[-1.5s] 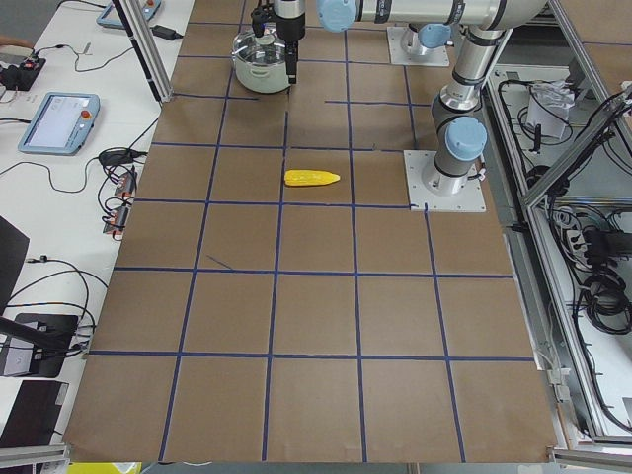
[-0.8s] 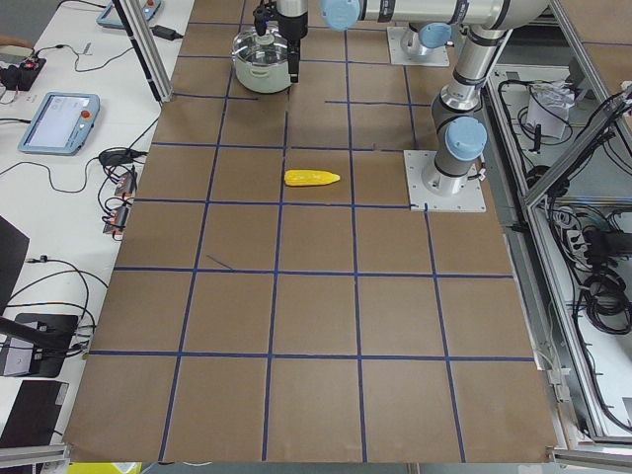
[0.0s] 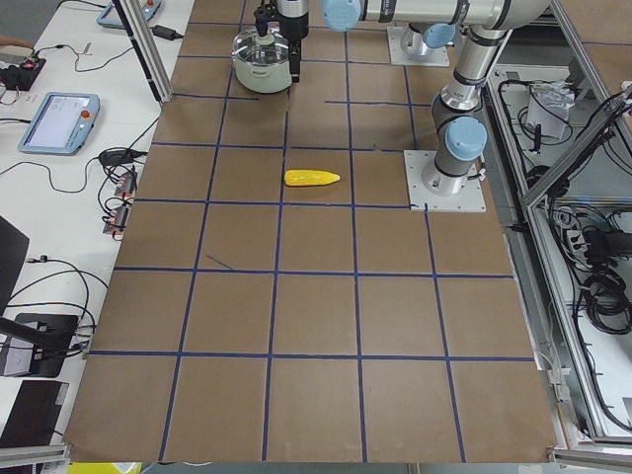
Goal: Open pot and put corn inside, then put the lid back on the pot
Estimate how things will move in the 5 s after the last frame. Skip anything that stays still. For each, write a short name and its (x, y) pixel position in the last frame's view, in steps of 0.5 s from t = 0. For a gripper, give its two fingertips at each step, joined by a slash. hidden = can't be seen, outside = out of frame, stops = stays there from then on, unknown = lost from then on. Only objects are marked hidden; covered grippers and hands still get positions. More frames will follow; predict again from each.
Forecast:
glass pot lid: (264, 45) (264, 45) (264, 45) (264, 45) (264, 42) (264, 39) (274, 30) (293, 15) (312, 0) stops
robot's left gripper: (296, 83)/(296, 63) (296, 84)/(296, 64) (296, 86)/(296, 66) (294, 86)/(295, 66) (294, 86)/(294, 66) (293, 86)/(293, 66) (294, 93)/(294, 73) (294, 136)/(295, 115) (300, 178)/(301, 157) (302, 186)/(304, 165) (302, 183)/(302, 173)
robot's right gripper: (278, 24)/(275, 10) (269, 32)/(266, 18) (266, 40)/(263, 26) (264, 44)/(261, 32) (264, 42)/(262, 33) (265, 37)/(264, 29) (276, 7)/outside outside outside stops

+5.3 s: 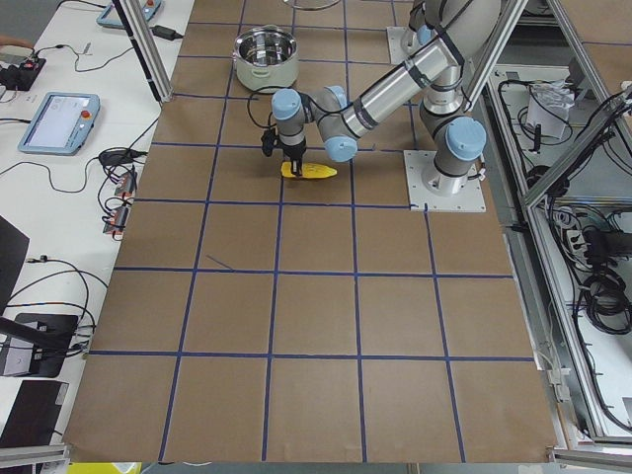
glass pot lid: (312, 0) hidden hidden hidden hidden hidden hidden hidden (269, 27) (266, 34) (264, 42)
yellow corn cob: (308, 171) (293, 124) (278, 78) (268, 52) (264, 45) (263, 47) (266, 54) stops
robot's left gripper: (299, 173)/(299, 167) (288, 127)/(288, 121) (269, 75)/(269, 69) (258, 50)/(259, 45) (252, 46)/(254, 41) (250, 49)/(254, 34) (244, 60)/(248, 42) (259, 84)/(261, 65) (288, 87)/(288, 67) (293, 75)/(294, 56) (290, 75)/(291, 55)
robot's right gripper: outside outside outside outside outside outside outside (286, 9)/(285, 2) (268, 23)/(266, 16) (262, 33)/(260, 25) (265, 38)/(263, 31)

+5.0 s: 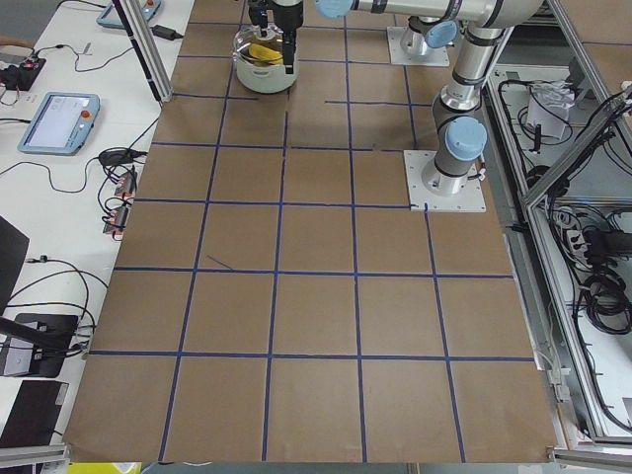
robot's right gripper: (265, 38)/(263, 30) (266, 40)/(264, 32) (266, 39)/(264, 32) (265, 39)/(263, 32) (264, 39)/(261, 27) (271, 30)/(267, 16) (286, 1)/outside outside outside outside outside

